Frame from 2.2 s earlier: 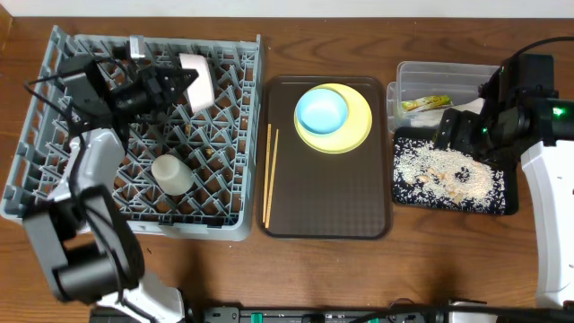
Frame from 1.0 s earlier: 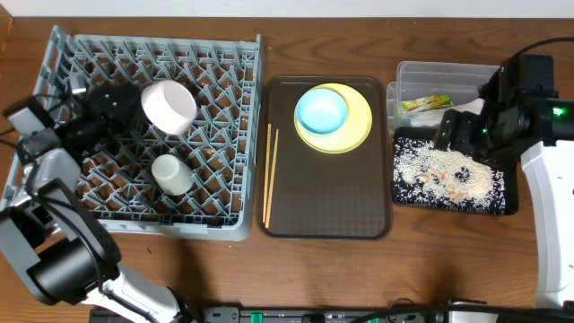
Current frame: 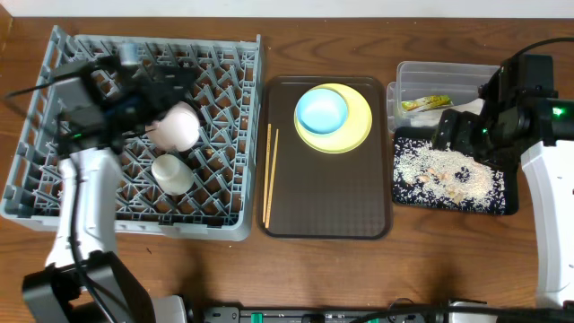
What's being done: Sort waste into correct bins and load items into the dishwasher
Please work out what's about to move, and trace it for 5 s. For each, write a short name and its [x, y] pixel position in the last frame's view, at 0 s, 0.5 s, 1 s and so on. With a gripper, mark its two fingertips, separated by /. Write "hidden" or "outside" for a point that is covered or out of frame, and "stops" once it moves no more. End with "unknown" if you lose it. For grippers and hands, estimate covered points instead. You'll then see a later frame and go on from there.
light blue bowl: [321, 110] [321, 110] [321, 110] [320, 110] [307, 100] [289, 85] [271, 70] [237, 55] [226, 56] [222, 61] [215, 66]
yellow plate: [333, 118] [333, 118] [333, 118] [333, 118] [330, 120] [326, 121] [322, 123] stops
robot's left gripper: [184, 85]/[199, 72] [243, 81]/[276, 76] [304, 79]/[341, 97] [318, 123]/[343, 139] [326, 132]/[332, 136] [332, 134]/[333, 135] [313, 87]/[315, 87] [247, 46]/[248, 46] [225, 41]/[226, 41] [219, 42]/[219, 41] [206, 46]/[206, 45]

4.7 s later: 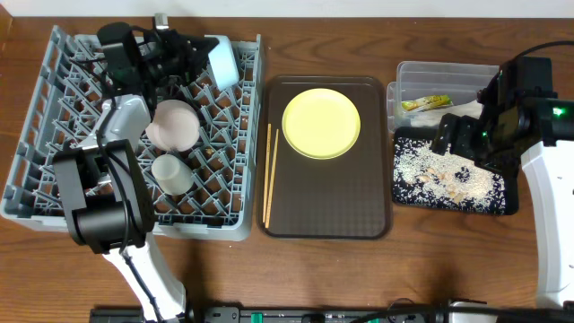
light blue bowl: [222, 62] [211, 69] [201, 79] stops
robot's left gripper: [215, 42]/[215, 41] [199, 51]/[199, 42] [158, 56]/[156, 36] [186, 50]/[195, 30] [271, 86]/[308, 88] [328, 115]/[362, 131] [336, 143]/[362, 164] [325, 143]/[349, 163] [276, 148]/[310, 153] [265, 174]/[298, 169] [270, 176]/[302, 170]

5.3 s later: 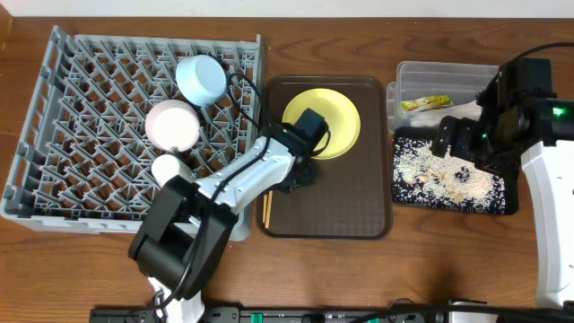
wooden chopstick: [272, 179] [272, 179] [272, 179] [273, 179] [280, 180] [287, 182] [289, 181] [276, 164] [249, 129] [237, 136] [235, 146]
robot's left gripper: [271, 182]/[302, 177] [273, 182]/[303, 176] [274, 181]/[305, 177] [273, 179]/[304, 175] [278, 182]/[297, 179] [291, 188]/[302, 187] [293, 186]/[298, 186] [284, 183]/[286, 183] [254, 131]/[256, 131] [229, 132]/[239, 133] [252, 139]/[275, 141]

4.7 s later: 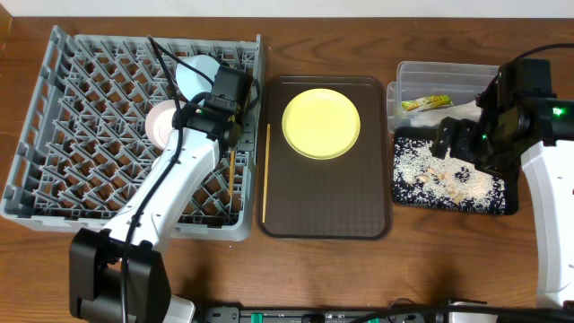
wooden chopstick: [266, 173] [266, 173] [266, 173] [271, 173] [278, 174] [281, 164] [260, 140] [238, 144] [243, 157] stops
robot's left gripper: [223, 129]/[246, 131] [271, 150]/[294, 152] [270, 167]/[292, 167] [269, 173]/[290, 172] [285, 173]/[288, 173] [285, 171]/[287, 171] [257, 132]/[259, 132] [223, 125]/[243, 126] [242, 115]/[261, 117] [269, 109]/[293, 115] [303, 109]/[327, 122]

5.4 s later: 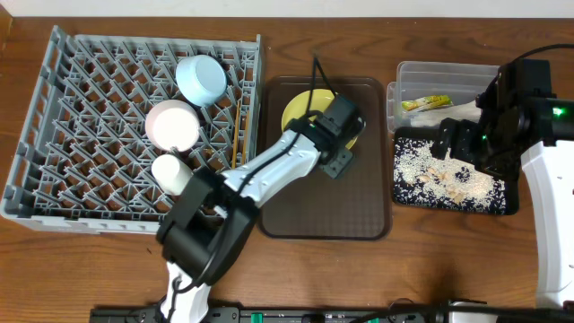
yellow plate: [321, 124] [317, 131] [313, 138] [309, 145] [325, 125] [264, 79] [244, 90] [244, 93] stops
robot's left gripper: [326, 147]/[345, 163] [335, 159]/[348, 172] [343, 169]/[344, 170] [341, 171]/[342, 172] [347, 144]/[348, 145] [290, 80]/[291, 81] [255, 70]/[256, 70] [252, 71]/[253, 70] [223, 74]/[247, 69] [206, 130]/[224, 128] [208, 143]/[210, 143]
robot's right gripper: [434, 149]/[482, 166] [434, 149]/[482, 166] [434, 150]/[482, 166] [434, 150]/[482, 167] [434, 150]/[482, 167] [434, 151]/[482, 167] [434, 151]/[482, 167] [434, 151]/[482, 167] [434, 150]/[482, 167] [414, 96]/[461, 101] [413, 114]/[460, 120]

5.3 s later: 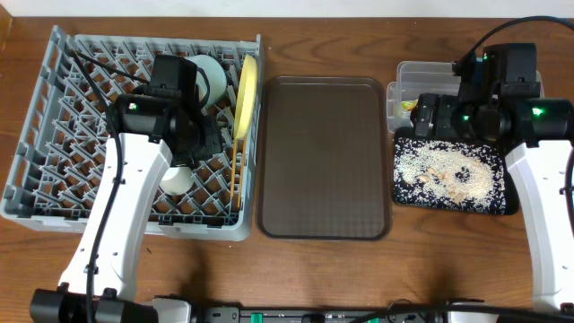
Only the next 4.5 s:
robot's left gripper: [208, 143]/[209, 143] [207, 141]/[238, 143] [191, 153]/[232, 159] [176, 176]/[220, 184] [176, 176]/[220, 184] stops
robot's right gripper: [413, 115]/[460, 121] [413, 113]/[460, 117] [427, 130]/[480, 133] [444, 189]/[502, 192] [439, 220]/[495, 224] [440, 192]/[496, 192] [431, 176]/[484, 175] [419, 185]/[469, 182] stops

